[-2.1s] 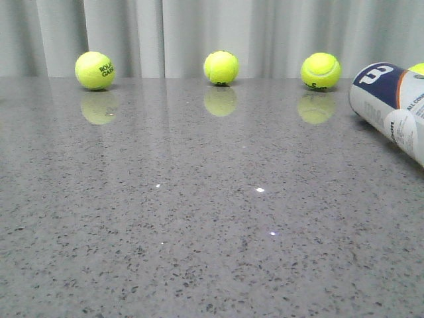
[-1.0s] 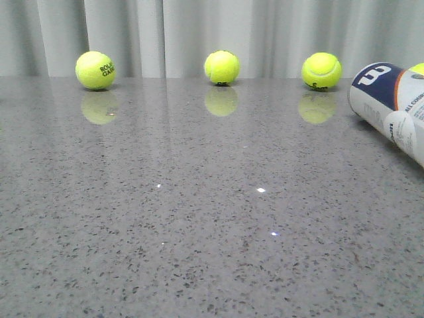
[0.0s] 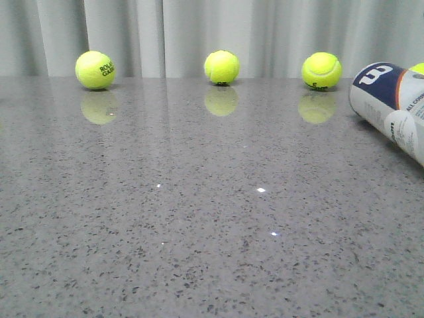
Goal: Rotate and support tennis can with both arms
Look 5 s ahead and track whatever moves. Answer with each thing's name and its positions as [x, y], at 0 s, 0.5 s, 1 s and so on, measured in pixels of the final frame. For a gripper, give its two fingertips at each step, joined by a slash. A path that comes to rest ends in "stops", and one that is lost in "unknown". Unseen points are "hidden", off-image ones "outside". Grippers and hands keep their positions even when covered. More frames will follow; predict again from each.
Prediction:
white and blue Wilson tennis can: [411, 111] [404, 111] [349, 91] [304, 82] [296, 111] [291, 117] stops
robot's right gripper: outside [383, 104]/outside [358, 67]/[398, 73] [307, 107]/[297, 86] [303, 119]/[292, 93] [308, 68]/[296, 45] outside outside outside outside outside

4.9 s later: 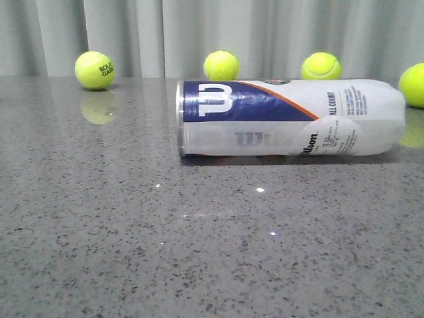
white and blue Wilson tennis can: [291, 117] [291, 117] [291, 117] [291, 117] [299, 116] [295, 103] [233, 19] [126, 30] [131, 40] [134, 37] [134, 37]
robot's left gripper: outside outside outside/[16, 57] [134, 110]/[159, 65] [219, 103]/[227, 82] [228, 76]/[229, 73] outside outside outside outside outside

